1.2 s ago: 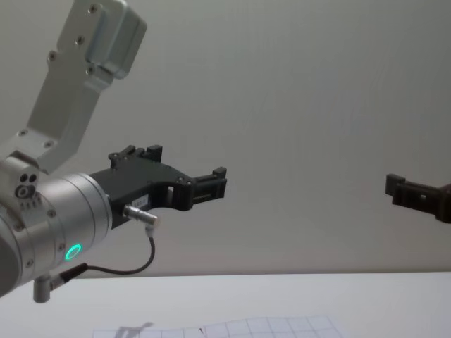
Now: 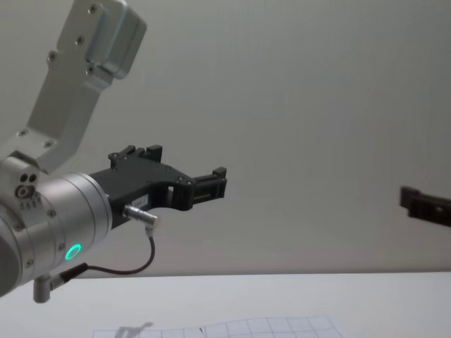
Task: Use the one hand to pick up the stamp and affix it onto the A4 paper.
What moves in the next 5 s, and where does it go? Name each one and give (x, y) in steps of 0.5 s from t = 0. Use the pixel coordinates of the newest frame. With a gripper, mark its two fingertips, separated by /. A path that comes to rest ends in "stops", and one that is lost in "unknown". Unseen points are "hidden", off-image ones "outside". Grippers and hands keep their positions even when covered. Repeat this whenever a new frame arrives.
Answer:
wooden stamp: hidden hidden hidden hidden hidden hidden hidden (437, 311) (393, 300) hidden hidden
right gripper: (405, 199)/(450, 190) (443, 232)/(450, 225) outside outside outside outside outside (429, 314)/(448, 306) (386, 303)/(409, 295) outside outside

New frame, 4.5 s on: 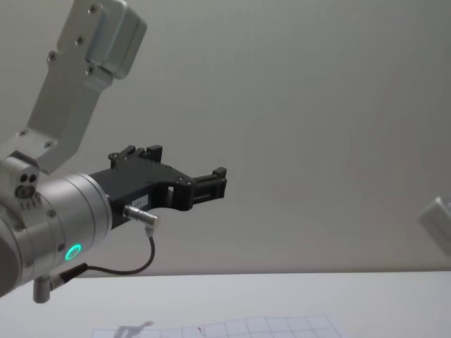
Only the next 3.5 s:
wooden stamp: hidden hidden hidden (402, 254) (447, 285) hidden hidden hidden
white grid paper: (226, 330) (223, 330) (220, 330) stops

